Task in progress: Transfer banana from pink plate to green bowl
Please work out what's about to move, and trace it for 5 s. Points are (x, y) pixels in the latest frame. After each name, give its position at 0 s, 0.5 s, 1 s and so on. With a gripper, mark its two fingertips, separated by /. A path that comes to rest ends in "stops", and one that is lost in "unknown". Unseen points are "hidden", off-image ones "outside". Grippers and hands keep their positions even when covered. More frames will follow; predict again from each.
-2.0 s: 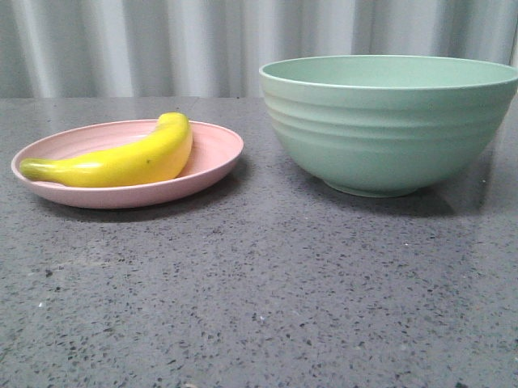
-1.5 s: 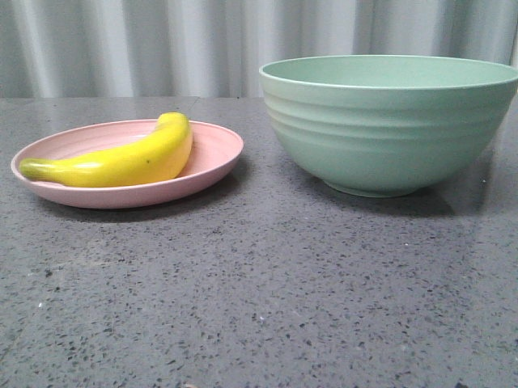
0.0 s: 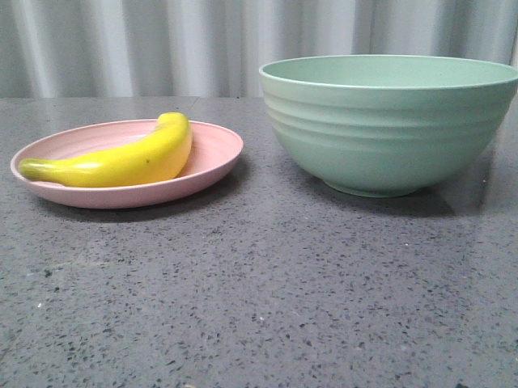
left black gripper: outside outside outside outside outside outside outside (119, 85)/(91, 80) (168, 159)/(126, 144) (170, 176)/(132, 158) (166, 172)/(134, 156)

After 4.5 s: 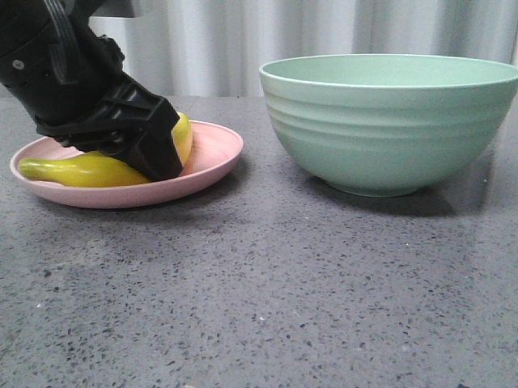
yellow banana: (125, 160) (122, 155) (136, 116) (213, 41) (315, 71) (322, 76) (329, 81) (333, 56) (363, 28) (412, 63) (428, 94)
left black gripper: (170, 176)/(132, 158) (166, 172)/(134, 156) (183, 135)/(149, 119) (280, 62)/(234, 49) (395, 98)/(337, 80) (401, 93)/(343, 76) (406, 89)/(348, 73) (409, 59)/(316, 43) outside outside outside
right black gripper: outside outside outside outside outside outside (437, 44)/(409, 28) (437, 44)/(409, 28) outside outside (485, 22)/(443, 8)

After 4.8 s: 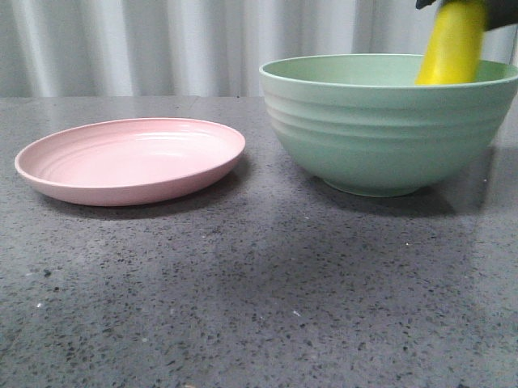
right black gripper: (481, 26)/(420, 6) (492, 16)/(478, 11) outside outside outside outside outside outside outside outside outside

